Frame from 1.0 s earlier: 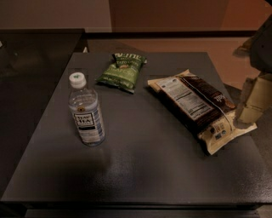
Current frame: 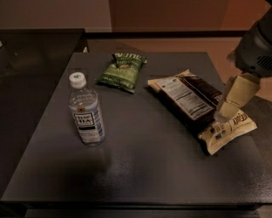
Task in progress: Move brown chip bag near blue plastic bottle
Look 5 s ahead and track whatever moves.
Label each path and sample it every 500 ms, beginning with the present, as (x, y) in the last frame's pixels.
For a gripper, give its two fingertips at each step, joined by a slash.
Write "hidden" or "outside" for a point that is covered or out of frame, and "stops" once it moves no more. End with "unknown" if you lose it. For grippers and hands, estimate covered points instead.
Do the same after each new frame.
brown chip bag: (200, 108) (200, 108) (200, 108) (200, 108) (200, 108) (200, 107) (198, 105) (195, 101) (188, 98) (173, 99) (156, 103)
robot gripper: (219, 118)/(229, 58) (208, 119)/(227, 67) (202, 121)/(227, 74) (196, 123)/(225, 82) (192, 124)/(224, 88) (194, 122)/(218, 98) (195, 118)/(211, 102) (196, 112)/(205, 104) (193, 107)/(199, 102) (181, 109)/(187, 104) (166, 112)/(172, 107)

